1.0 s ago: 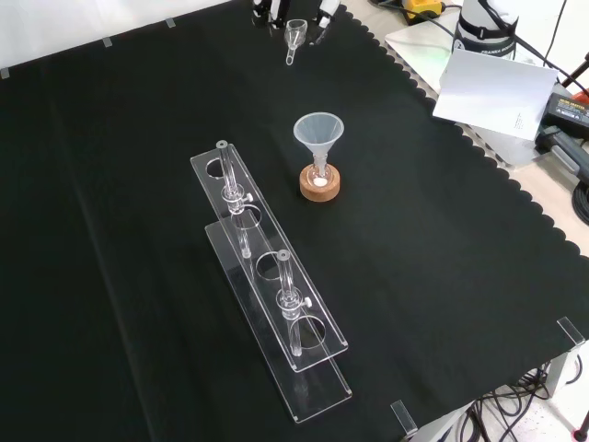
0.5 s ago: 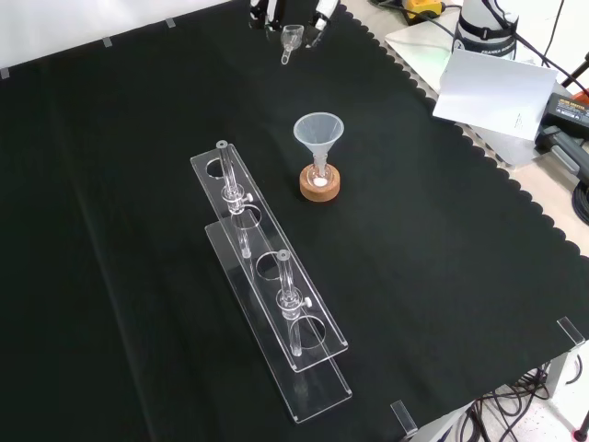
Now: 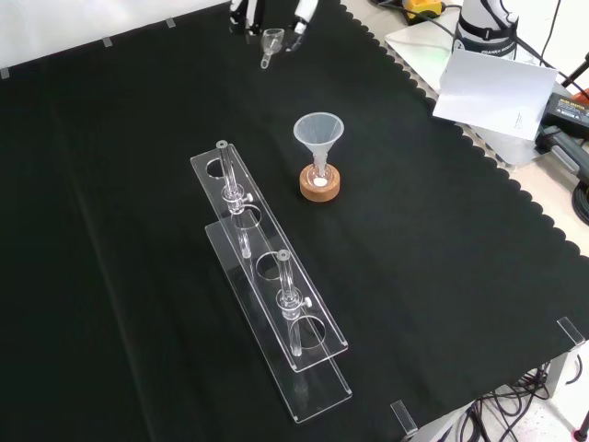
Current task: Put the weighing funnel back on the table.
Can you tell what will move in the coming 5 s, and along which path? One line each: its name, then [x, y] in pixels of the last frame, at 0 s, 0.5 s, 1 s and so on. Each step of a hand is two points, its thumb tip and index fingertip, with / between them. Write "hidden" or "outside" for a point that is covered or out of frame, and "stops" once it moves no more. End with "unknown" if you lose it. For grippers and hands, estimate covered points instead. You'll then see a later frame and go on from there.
clear glass weighing funnel: [271, 44] [226, 59] [198, 83] [192, 106] [192, 128] [191, 149] [194, 162] [197, 170] [200, 172] [200, 173] [195, 172]
white robot hand: [286, 50]/[252, 41] [243, 64]/[208, 56] [215, 86]/[181, 81] [209, 108]/[176, 104] [209, 130]/[177, 128] [207, 150]/[177, 149] [210, 161]/[179, 163] [213, 169]/[182, 172] [215, 171]/[185, 174] [217, 169]/[180, 174] [221, 163]/[164, 173]

